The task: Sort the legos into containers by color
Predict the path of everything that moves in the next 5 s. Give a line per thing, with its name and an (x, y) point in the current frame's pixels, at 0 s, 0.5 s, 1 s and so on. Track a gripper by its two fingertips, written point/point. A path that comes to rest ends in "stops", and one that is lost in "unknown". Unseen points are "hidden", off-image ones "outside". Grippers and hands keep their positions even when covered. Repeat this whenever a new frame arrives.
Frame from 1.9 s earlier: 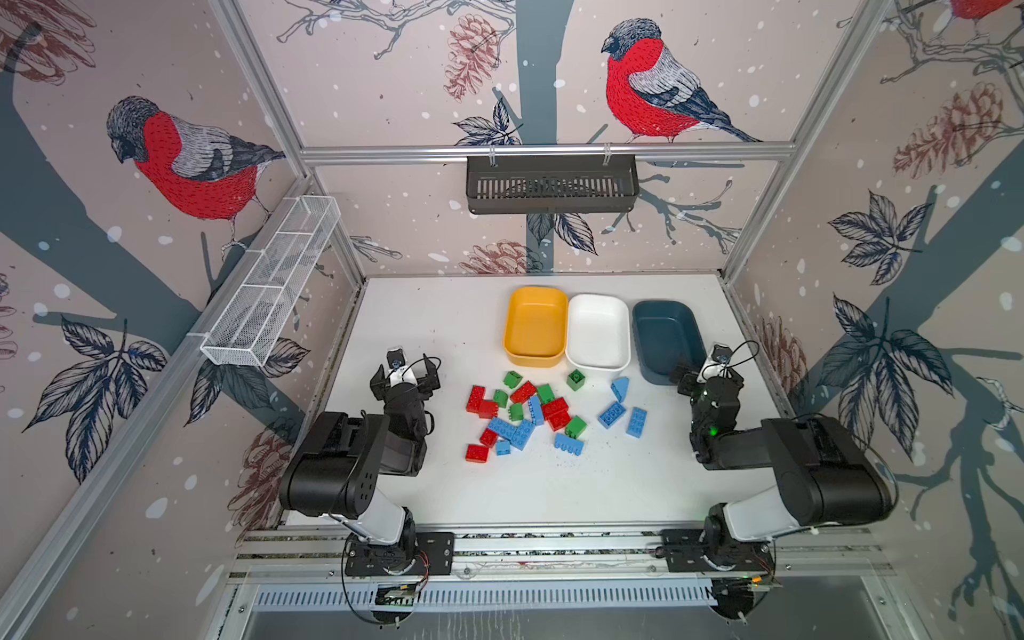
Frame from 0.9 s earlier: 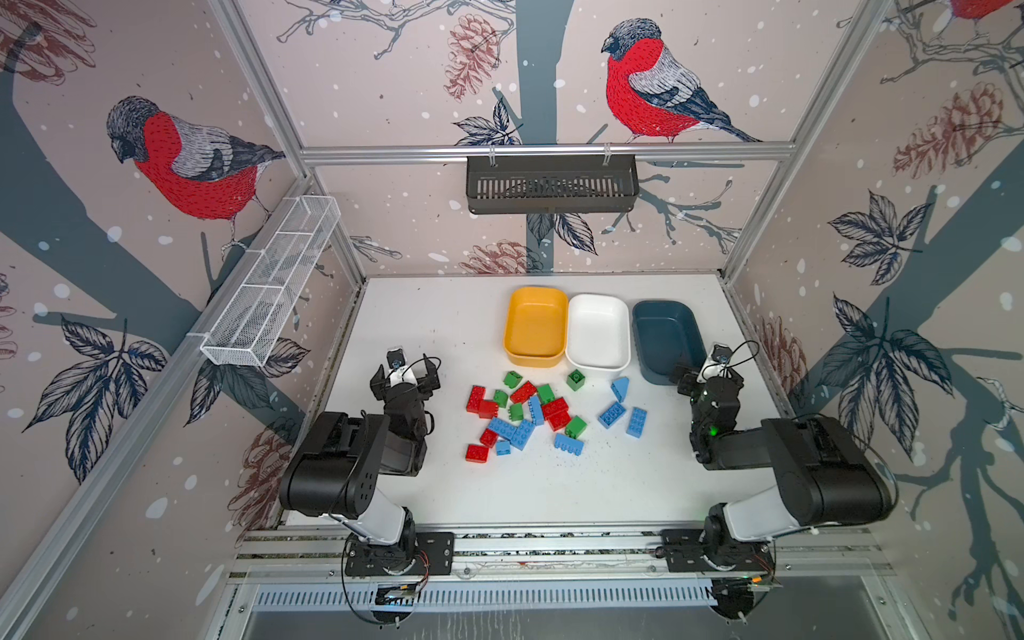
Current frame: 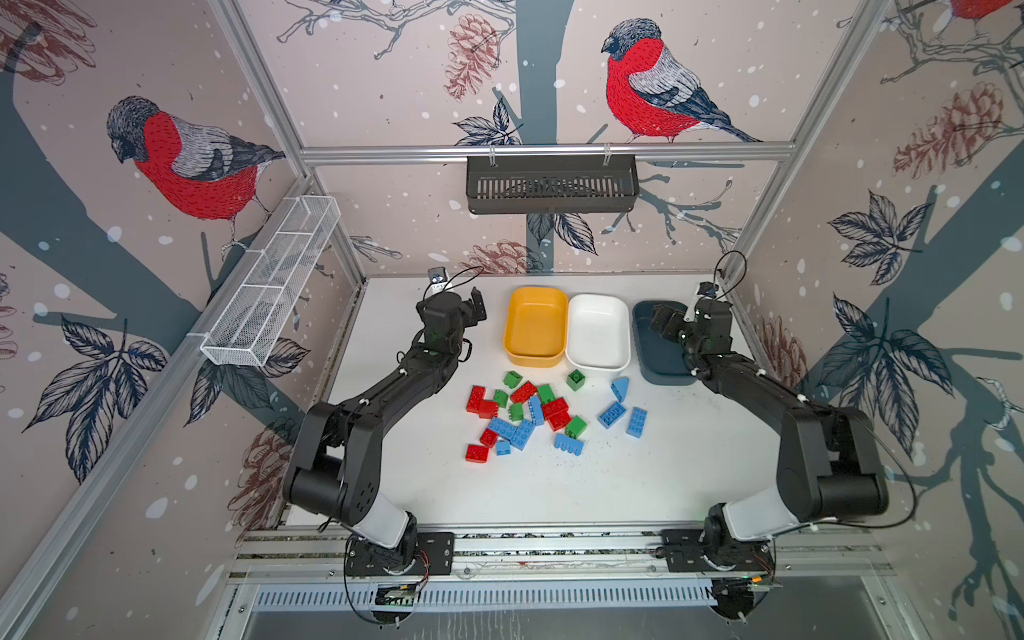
yellow container: (536, 325) (536, 325) (536, 325) (530, 323) (510, 330) (503, 330) (494, 331) stops
white container: (598, 333) (598, 333) (598, 333) (590, 331) (573, 334) (564, 333) (560, 333) stops
dark teal container: (669, 341) (669, 341) (669, 341) (656, 341) (637, 339) (629, 338) (626, 338) stops
left gripper: (432, 290)/(477, 290) (515, 306)/(523, 309) (501, 331)/(515, 330) (494, 347)/(506, 347) (480, 352)/(491, 352) (472, 355)/(482, 354) (465, 356)/(477, 354) (466, 350)/(489, 348) (472, 347)/(497, 346) stops
right gripper: (654, 315)/(678, 314) (627, 322)/(642, 325) (605, 320)/(618, 326) (592, 326)/(605, 333) (573, 328)/(587, 334) (570, 326)/(584, 332) (567, 326)/(582, 332) (561, 322)/(575, 330) (556, 314)/(568, 322) (557, 303)/(570, 310) (563, 299)/(578, 306)

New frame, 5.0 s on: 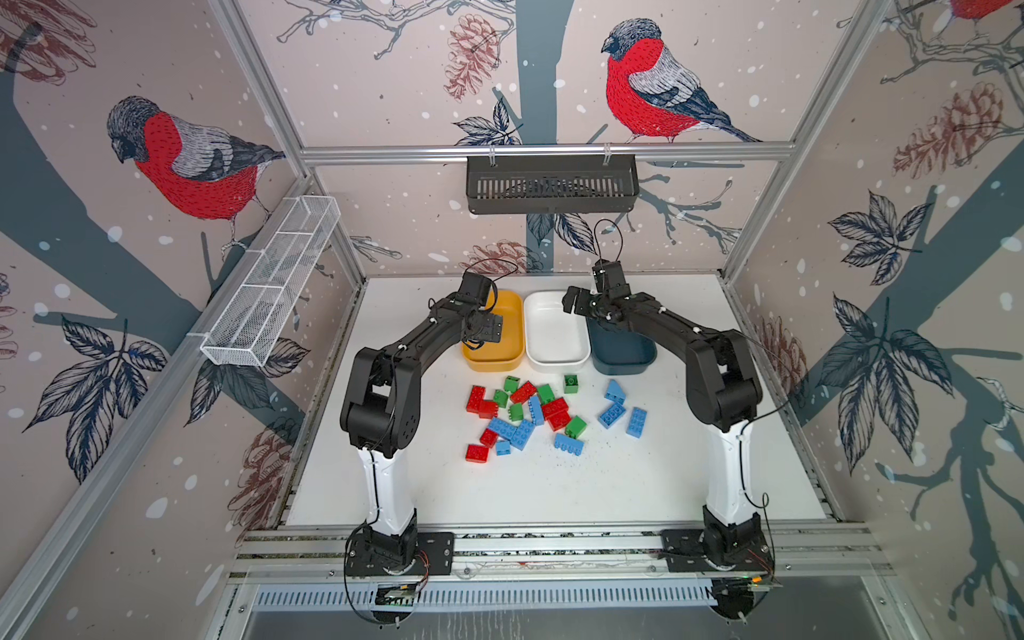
long blue brick: (637, 421) (637, 421) (637, 421) hidden hidden (624, 334) (608, 337) stops
left gripper: (472, 341)/(498, 341) (495, 321)/(519, 321) (501, 309)/(525, 311) (502, 310)/(526, 313) (512, 320)/(536, 323) (508, 337)/(532, 339) (505, 374)/(529, 373) (522, 395)/(546, 394) (530, 398)/(555, 396) (514, 395)/(539, 392) (493, 398)/(515, 395)
right gripper: (563, 299)/(578, 306) (607, 363)/(622, 371) (631, 417)/(645, 424) (629, 422)/(643, 427) (630, 413)/(645, 418) (622, 365)/(637, 368) (612, 331)/(629, 335) (604, 351)/(622, 356) (587, 374)/(600, 384) (568, 382)/(579, 393) (562, 382)/(576, 387)

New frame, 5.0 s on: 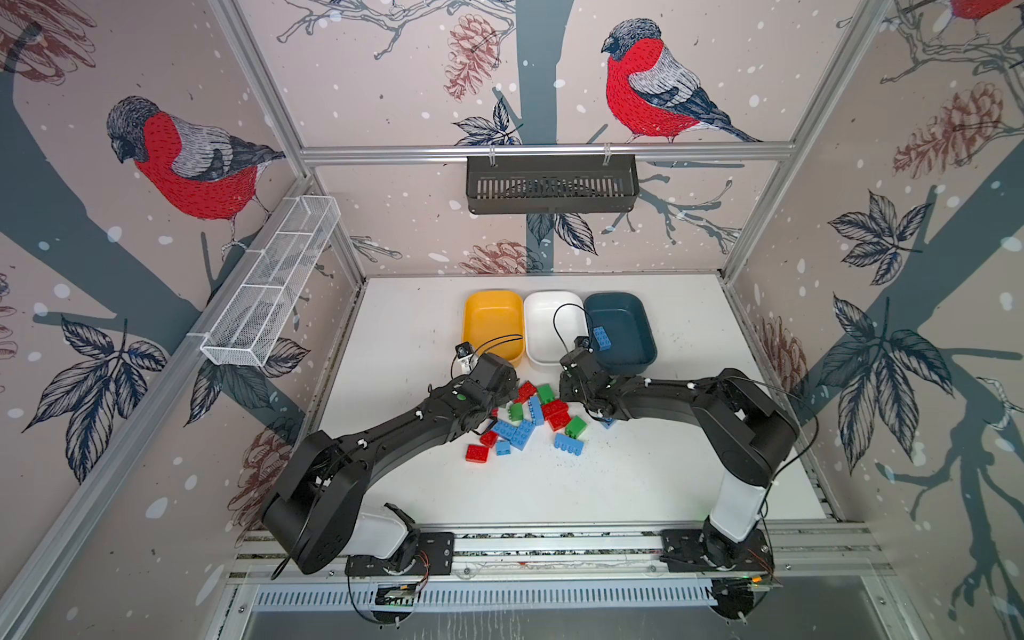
long blue brick: (611, 413) (611, 413) (611, 413) (611, 413) (611, 413) hidden hidden hidden (629, 362) (626, 338) hidden
left gripper: (493, 398)/(515, 395) (491, 398)/(513, 395) (492, 399)/(515, 396) (506, 402)/(530, 398) (514, 403)/(539, 400) (516, 402)/(542, 400) (519, 402)/(545, 401) (519, 400)/(544, 400) (515, 400)/(541, 400) (510, 403)/(536, 403) (506, 413)/(529, 413)
right gripper: (562, 382)/(576, 387) (561, 378)/(575, 383) (554, 358)/(568, 365) (558, 346)/(568, 363) (602, 398)/(618, 408) (599, 409)/(616, 417) (606, 418)/(621, 423) (609, 418)/(624, 423) (618, 388)/(632, 392) (619, 344)/(634, 347) (618, 335)/(635, 341)

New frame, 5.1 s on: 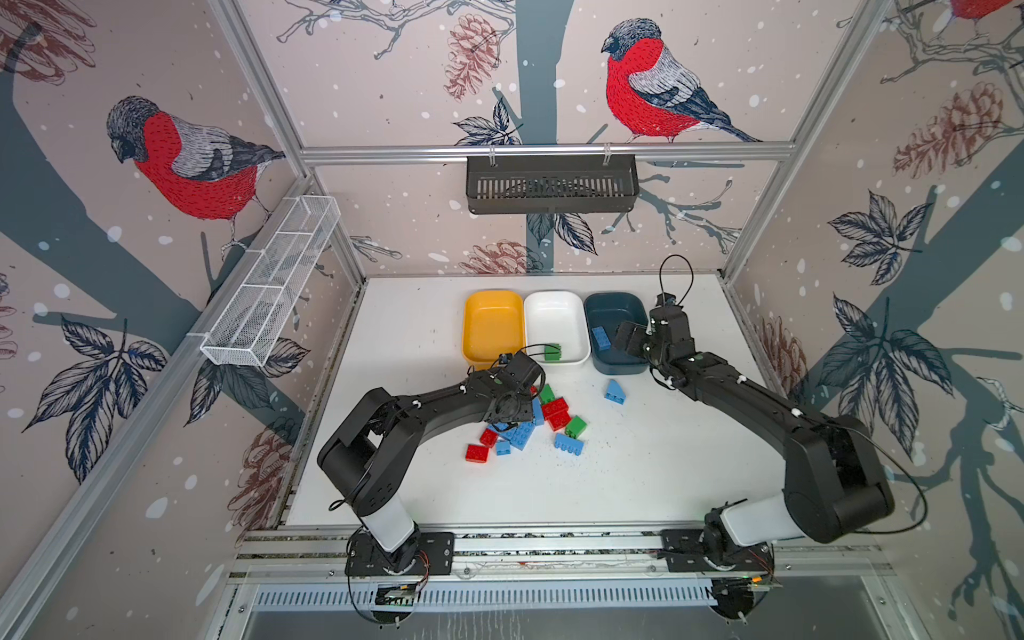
left gripper: (506, 414)/(528, 414) (507, 414)/(523, 414) (517, 410)/(533, 410) (538, 366)/(554, 366) (546, 336)/(563, 336) (546, 333)/(568, 333) (536, 348)/(560, 348) (533, 353)/(559, 353) stops
right gripper: (618, 333)/(635, 339) (621, 334)/(638, 341) (622, 336)/(640, 342) (619, 344)/(637, 352) (623, 344)/(640, 354) (623, 353)/(640, 363) (615, 367)/(632, 377) (601, 385)/(617, 396) (599, 388)/(615, 399) (603, 390)/(618, 396) (607, 394)/(622, 398)

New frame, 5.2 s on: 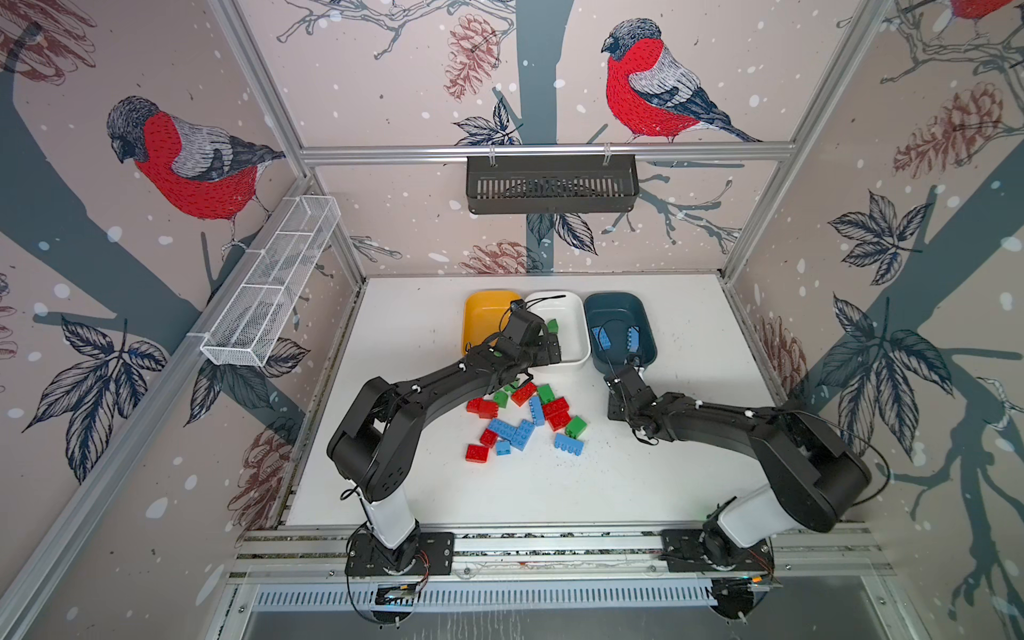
left gripper: (533, 357)/(558, 357) (533, 361)/(559, 361) (534, 376)/(560, 376) (529, 393)/(554, 393) (530, 401)/(555, 401) (536, 402)/(560, 402) (540, 402)/(560, 402) (545, 404)/(561, 404) (549, 390)/(565, 390) (555, 359)/(571, 359) (558, 335)/(576, 336)
right gripper: (610, 397)/(624, 402) (616, 389)/(630, 393) (621, 354)/(635, 357) (611, 335)/(628, 340) (611, 331)/(629, 337) (617, 336)/(635, 342) (624, 337)/(641, 344) (623, 340)/(641, 347) (617, 352)/(635, 361) (613, 360)/(630, 370) (614, 360)/(630, 370)

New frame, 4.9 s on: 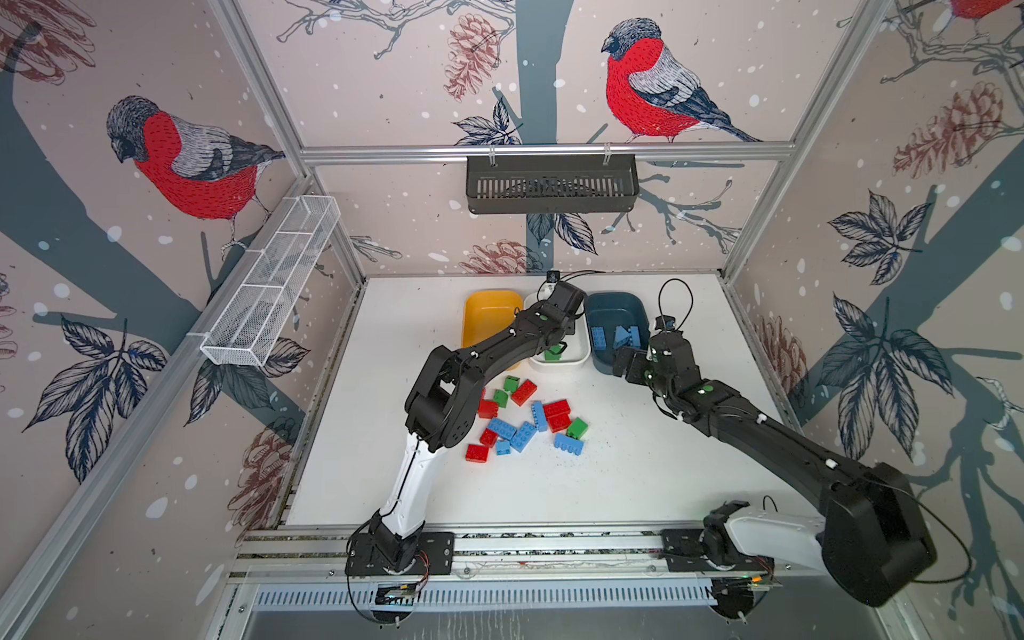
long red brick: (557, 408) hidden hidden hidden hidden hidden hidden hidden hidden (498, 338) (499, 338)
left gripper: (558, 328)/(576, 330) (554, 362)/(574, 359) (550, 397)/(571, 389) (549, 418)/(572, 406) (554, 418)/(577, 406) (554, 416)/(572, 406) (551, 411)/(567, 402) (539, 392)/(555, 383) (517, 365)/(535, 357) (492, 337)/(513, 329) (488, 334)/(512, 325)
right gripper: (614, 360)/(630, 370) (614, 362)/(630, 371) (614, 364)/(630, 373) (614, 365)/(630, 374) (613, 365)/(629, 374) (613, 365)/(629, 374) (612, 365)/(628, 374) (599, 370)/(616, 378) (581, 386)/(597, 397) (566, 408)/(578, 425) (568, 423)/(582, 439)

